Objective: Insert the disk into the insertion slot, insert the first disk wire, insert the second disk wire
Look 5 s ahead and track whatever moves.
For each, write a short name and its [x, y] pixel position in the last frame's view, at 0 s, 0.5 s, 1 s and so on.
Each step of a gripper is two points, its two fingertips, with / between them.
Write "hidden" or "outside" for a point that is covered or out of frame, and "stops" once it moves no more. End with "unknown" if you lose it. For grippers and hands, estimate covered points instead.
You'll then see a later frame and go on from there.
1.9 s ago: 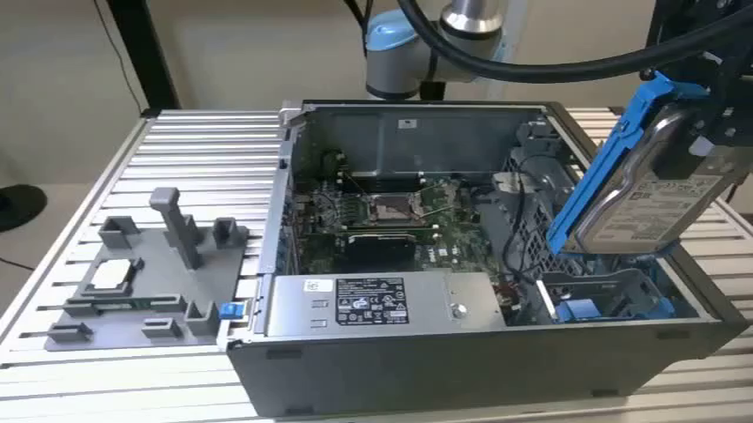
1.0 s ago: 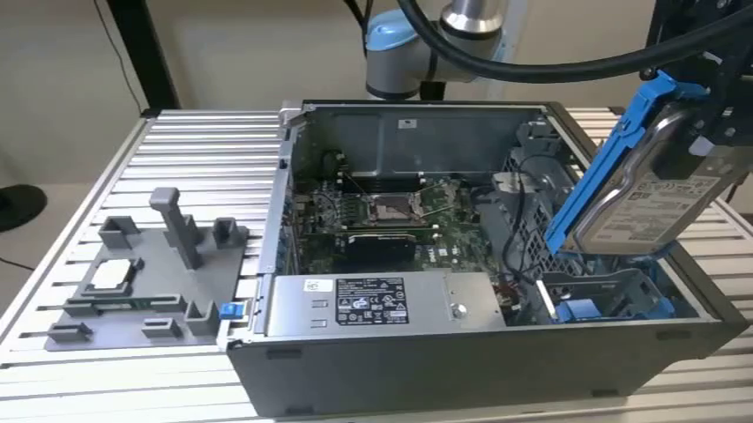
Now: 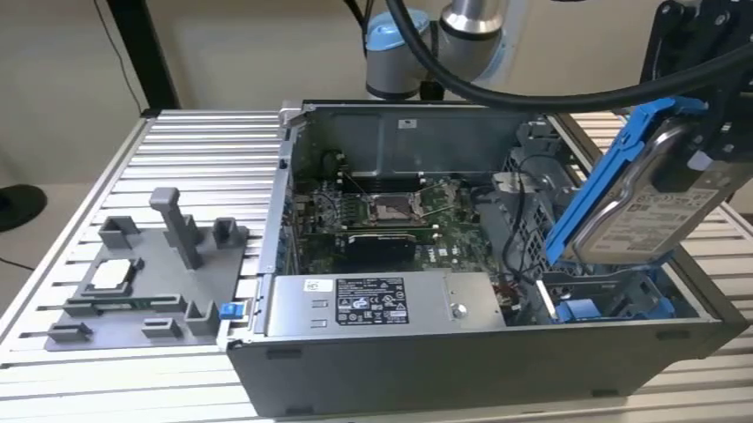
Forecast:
hard disk in blue caddy: [648, 188] [646, 194] [644, 199] [643, 202] [642, 206] [640, 210] [638, 213] [637, 217] [635, 220] [633, 224] [631, 228]
gripper: [655, 173]/[655, 173] [652, 181]/[652, 181] [651, 188]/[651, 188] [649, 195]/[649, 195] [648, 198]/[648, 198] [648, 198]/[648, 198] [648, 199]/[648, 199] [645, 204]/[645, 204] [644, 210]/[644, 210] [642, 213]/[642, 213] [640, 216]/[640, 216]

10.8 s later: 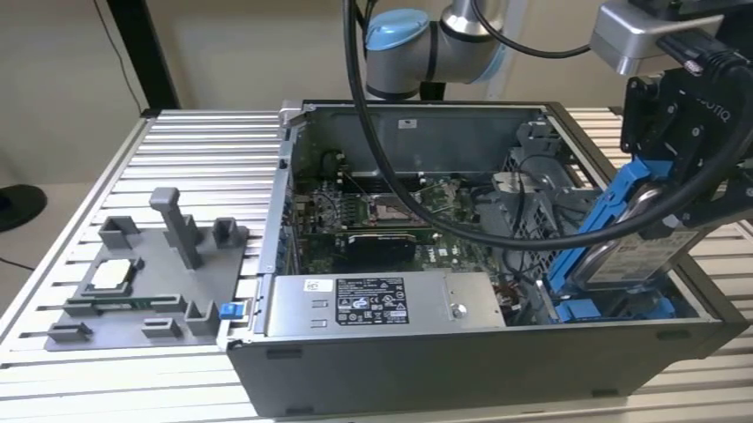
hard disk in blue caddy: [629, 231] [626, 237] [623, 242] [620, 247] [612, 261] [605, 275] [597, 289] [591, 301] stops
gripper: [642, 220]/[642, 220] [639, 224]/[639, 224] [635, 229]/[635, 229] [631, 236]/[631, 236] [627, 241]/[627, 241] [627, 241]/[627, 241] [609, 197]/[661, 273] [610, 195]/[662, 272] [612, 193]/[664, 270] [611, 193]/[663, 270] [602, 194]/[653, 271]

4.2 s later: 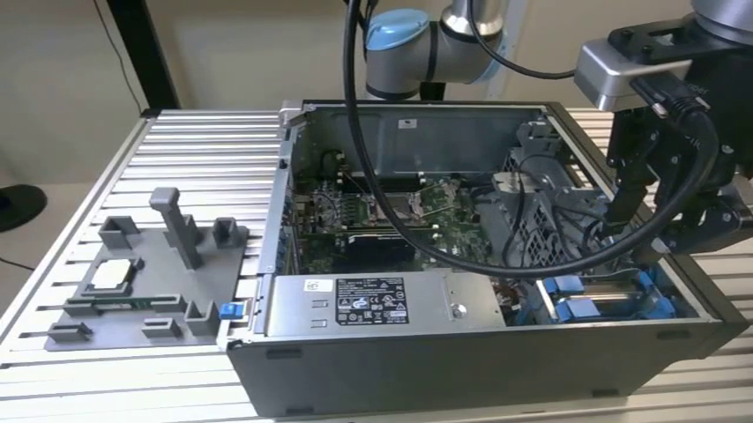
gripper: [612, 192]/[665, 269] [606, 194]/[658, 271] [602, 194]/[652, 272] [611, 194]/[664, 271] [620, 194]/[674, 270] [620, 194]/[674, 270] [617, 190]/[670, 265] [611, 183]/[661, 254] [605, 177]/[654, 245] [602, 180]/[651, 248] [599, 183]/[651, 250]

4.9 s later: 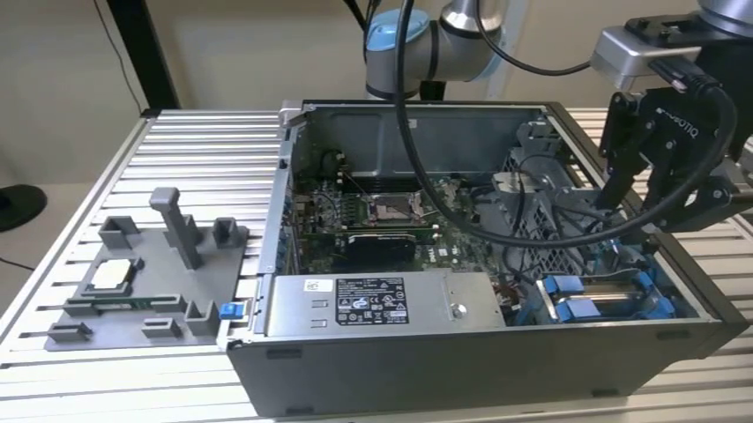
gripper: [600, 183]/[650, 250] [598, 184]/[652, 251] [597, 185]/[654, 251] [595, 186]/[654, 252] [595, 186]/[654, 252] [594, 187]/[653, 253] [594, 187]/[653, 253] [614, 227]/[614, 227] [614, 228]/[614, 228] [614, 227]/[614, 227] [618, 221]/[618, 221]

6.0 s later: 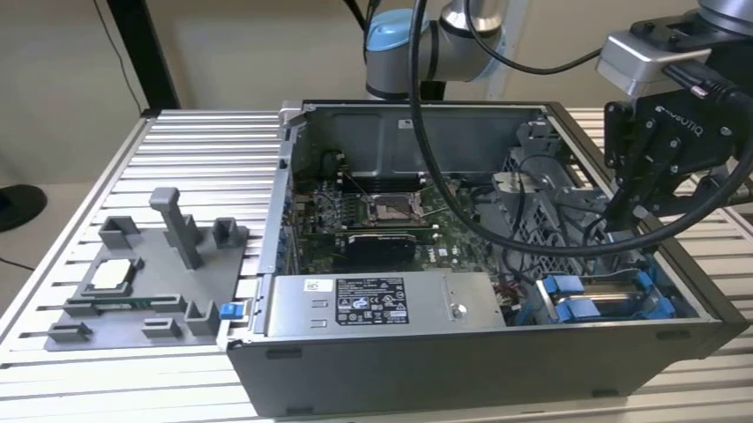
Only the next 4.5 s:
gripper: [618, 220]/[618, 220] [621, 222]/[621, 222] [627, 226]/[627, 226] [634, 231]/[634, 231] [636, 232]/[636, 232] [636, 232]/[636, 232] [635, 237]/[635, 237] [633, 241]/[633, 241] stops

